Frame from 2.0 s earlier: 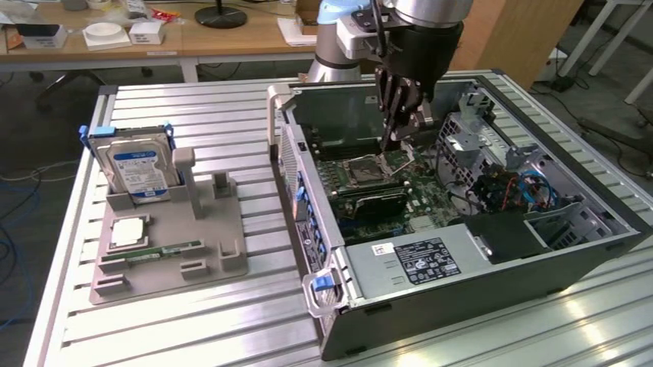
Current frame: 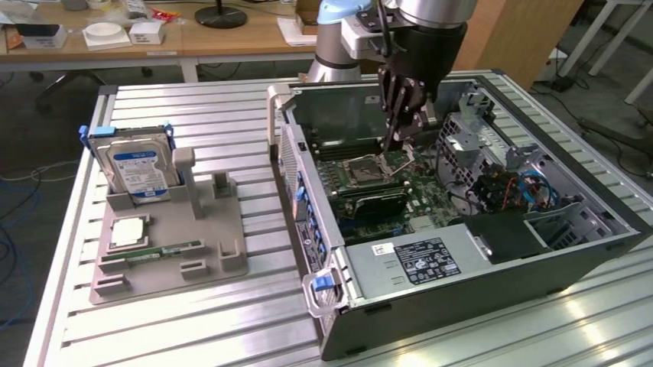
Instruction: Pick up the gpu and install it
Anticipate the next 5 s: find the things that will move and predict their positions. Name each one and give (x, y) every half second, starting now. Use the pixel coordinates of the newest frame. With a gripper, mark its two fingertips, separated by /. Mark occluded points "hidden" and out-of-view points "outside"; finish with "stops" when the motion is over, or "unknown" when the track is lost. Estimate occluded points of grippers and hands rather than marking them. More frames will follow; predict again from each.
gripper: (389, 151)/(390, 151) (393, 151)/(393, 151) (394, 154)/(394, 154) (395, 158)/(395, 158) (394, 163)/(394, 163) (392, 167)/(392, 167) (390, 172)/(390, 172) (389, 176)/(389, 176) (387, 182)/(387, 182) (386, 186)/(386, 186) (385, 188)/(385, 188)

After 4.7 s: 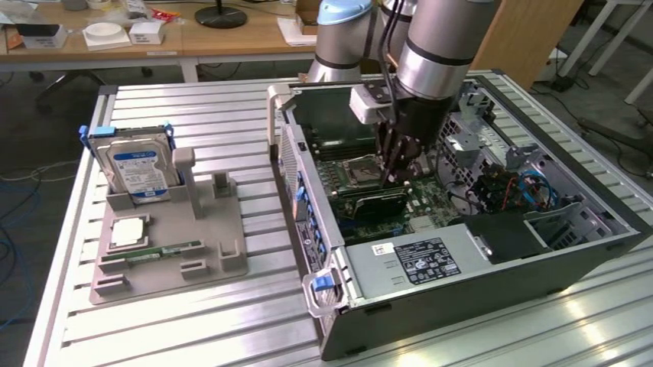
gripper: (385, 187)/(385, 187) (385, 188)/(385, 188) (385, 188)/(385, 188) (385, 188)/(385, 188) (383, 188)/(383, 188) (371, 190)/(371, 190) (363, 191)/(363, 192) (356, 192)/(356, 192) (354, 189)/(354, 189) (346, 190)/(346, 190) (339, 190)/(339, 190)

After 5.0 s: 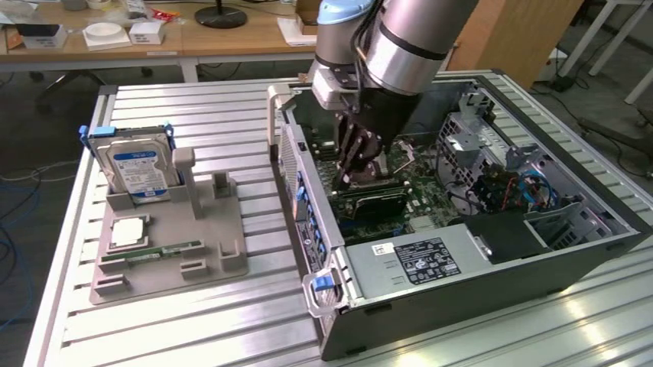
gripper: (339, 190)/(339, 190) (333, 189)/(333, 189) (333, 189)/(333, 189) (330, 191)/(330, 191) (328, 190)/(328, 190) (327, 191)/(327, 191) (330, 191)/(330, 192) (325, 191)/(326, 191) stops

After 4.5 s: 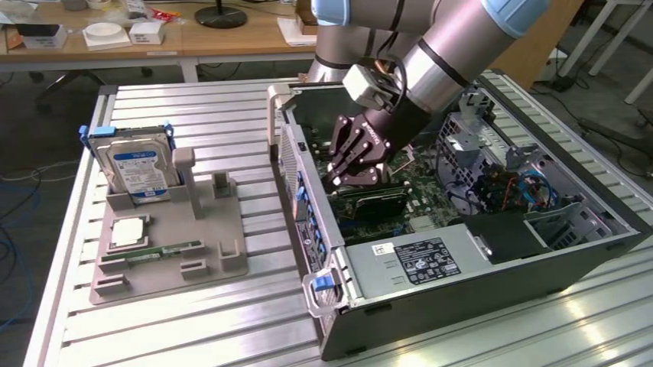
gripper: (325, 192)/(325, 193) (324, 193)/(324, 193) (323, 193)/(324, 193) (323, 194)/(323, 194) (322, 195)/(322, 195) (322, 196)/(322, 196) (328, 193)/(328, 194) (330, 193)/(330, 193) (334, 195)/(334, 195) (338, 196)/(339, 197) (339, 199)/(339, 199)

